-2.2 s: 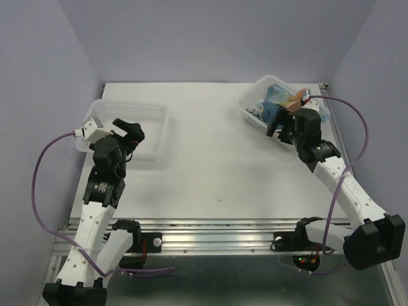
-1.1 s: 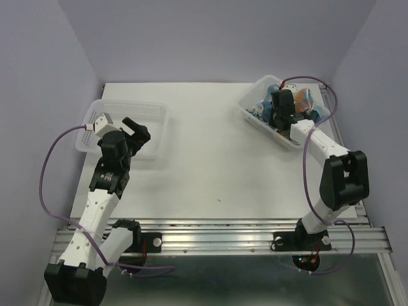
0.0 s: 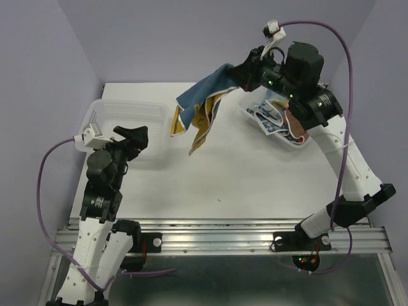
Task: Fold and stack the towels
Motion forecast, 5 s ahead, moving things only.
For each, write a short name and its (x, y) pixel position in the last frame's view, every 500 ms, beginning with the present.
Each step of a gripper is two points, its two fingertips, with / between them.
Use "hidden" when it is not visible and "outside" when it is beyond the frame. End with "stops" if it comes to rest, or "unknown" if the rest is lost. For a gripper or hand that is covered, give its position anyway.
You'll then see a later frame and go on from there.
yellow and blue tiger towel: (201, 105) (214, 163) (214, 163) (215, 163) (213, 165) (210, 170) (210, 170) (210, 168) (211, 167) stops
robot's left gripper: (131, 137)/(146, 126) (150, 152)/(163, 142) (175, 174)/(190, 166) (186, 177)/(186, 177) (200, 176)/(200, 176) (218, 194)/(237, 195) (169, 184)/(187, 174) (165, 182)/(182, 171) (169, 185)/(187, 176) (178, 185)/(192, 181) (183, 185)/(192, 184)
robot's right gripper: (226, 70)/(226, 70) (245, 142)/(259, 144) (216, 159)/(235, 154) (222, 161)/(231, 157) (222, 141)/(222, 141) (212, 140)/(230, 133) (217, 181)/(237, 178) (219, 205)/(237, 201) (230, 202)/(231, 202) (234, 196)/(235, 196) (236, 193)/(237, 193)

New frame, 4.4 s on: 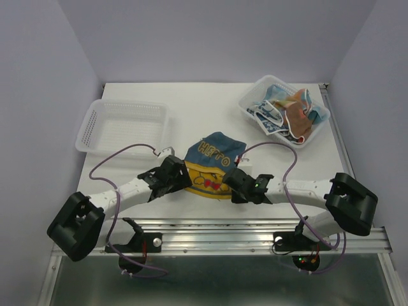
yellow and blue tiger towel: (212, 166) (213, 165) (214, 164) (215, 163) (214, 163) (219, 168) (224, 173) (221, 158) (219, 144) (219, 147) (222, 156)
robot's left gripper: (176, 186)/(191, 181) (183, 186)/(192, 184) (188, 184)/(188, 184) (197, 153)/(197, 153) (190, 128)/(190, 128) (191, 136)/(191, 136) (192, 122)/(192, 122) (187, 107)/(187, 107) (184, 99)/(184, 99) (181, 116)/(181, 116) (190, 145)/(190, 145)
robot's right gripper: (234, 197)/(235, 196) (236, 193)/(237, 193) (237, 190)/(237, 190) (234, 171)/(234, 171) (237, 136)/(237, 136) (241, 144)/(241, 144) (241, 124)/(241, 124) (250, 100)/(250, 100) (240, 105)/(240, 105) (236, 111)/(236, 111) (239, 130)/(239, 130)

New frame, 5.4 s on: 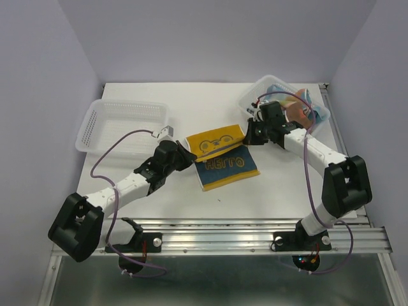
robot's left gripper: (195, 156)/(195, 156) (202, 168)/(202, 168) (204, 179)/(204, 179) (198, 188)/(211, 183) (182, 161)/(198, 153) (183, 153)/(196, 147) (185, 149)/(194, 144) (187, 147)/(189, 146) (189, 147)/(189, 147) (189, 144)/(189, 144) (191, 153)/(191, 153)
robot's right gripper: (244, 142)/(244, 142) (249, 151)/(249, 151) (251, 163)/(251, 163) (249, 165)/(260, 166) (234, 145)/(251, 143) (233, 137)/(248, 135) (235, 134)/(246, 133) (235, 130)/(242, 129) (238, 130)/(239, 130) (239, 128)/(239, 128) (242, 130)/(243, 130)

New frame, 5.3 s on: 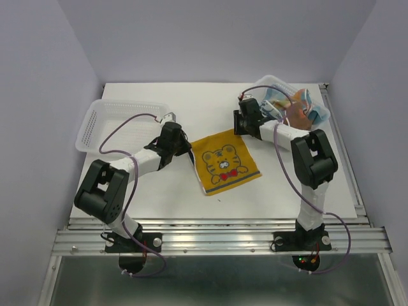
yellow and blue tiger towel: (224, 162) (224, 162) (224, 164) (226, 168) (227, 170) (228, 171) (228, 171) (228, 171) (228, 170) (218, 165) (200, 149)
robot's left gripper: (190, 145)/(190, 145) (189, 146)/(189, 146) (189, 149)/(189, 149) (198, 171)/(198, 171) (201, 183)/(201, 183) (196, 192)/(206, 189) (191, 185)/(208, 180) (197, 181)/(211, 177) (206, 175)/(208, 175) (196, 162)/(196, 162) (180, 138)/(180, 138)
robot's right gripper: (236, 129)/(241, 129) (236, 130)/(239, 129) (241, 133)/(241, 133) (253, 149)/(253, 149) (258, 157)/(258, 157) (257, 167)/(267, 169) (251, 159)/(269, 162) (251, 160)/(269, 163) (252, 159)/(270, 162) (257, 156)/(274, 162) (261, 161)/(278, 168)

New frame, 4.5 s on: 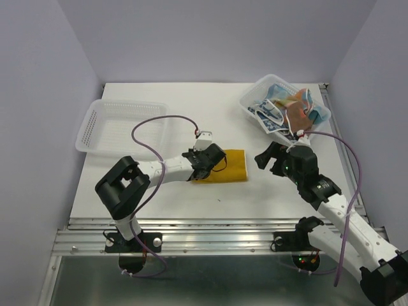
yellow and blue tiger towel: (219, 166) (203, 151) (169, 126) (163, 124) (155, 125) (144, 132) (135, 136) stops
brown and red towel: (299, 117) (299, 117) (299, 117) (299, 117) (299, 117) (299, 117) (299, 117) (299, 117) (299, 117) (299, 118) (301, 108)
robot's left gripper: (196, 164)/(196, 164) (181, 139)/(181, 139) (155, 114)/(155, 114) (141, 109)/(141, 109) (131, 118)/(131, 118) (126, 123)/(126, 123) (118, 117)/(132, 130) (111, 98)/(130, 108) (147, 92)/(170, 90) (149, 120)/(170, 115) (149, 121)/(170, 116)
robot's right gripper: (256, 156)/(274, 162) (261, 161)/(278, 168) (261, 162)/(279, 168) (262, 162)/(280, 169) (264, 161)/(282, 169) (263, 164)/(282, 171) (263, 165)/(282, 172) (264, 163)/(282, 170) (261, 118)/(282, 125) (285, 110)/(305, 116) (300, 113)/(300, 113)

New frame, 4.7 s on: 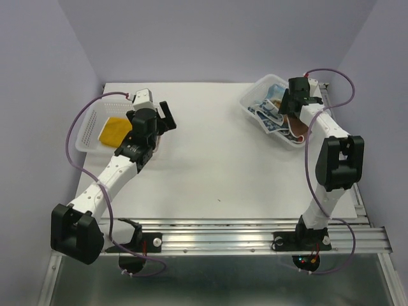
brown and red towel: (299, 119) (303, 100) (307, 82) (297, 104) (290, 112) (288, 111) (288, 107) (299, 90) (265, 91) (226, 124) (211, 155)
light blue and orange patterned towel: (295, 103) (296, 95) (297, 88) (285, 104) (284, 111) (284, 111) (284, 111) (287, 110) stops
robot's left gripper: (149, 120)/(170, 115) (149, 121)/(170, 116) (148, 118)/(169, 112) (150, 122)/(171, 116) (150, 122)/(170, 117) (150, 123)/(171, 117) (150, 123)/(171, 118) (148, 121)/(169, 116) (145, 123)/(166, 117) (133, 132)/(153, 122) (136, 134)/(156, 124)
robot's right gripper: (289, 112)/(308, 118) (303, 105)/(303, 105) (316, 53)/(316, 53) (293, 84)/(297, 85) (284, 98)/(299, 101) (282, 127)/(293, 129) (290, 122)/(290, 122) (313, 58)/(313, 58) (269, 32)/(269, 32) (220, 70)/(220, 70) (264, 143)/(274, 143)

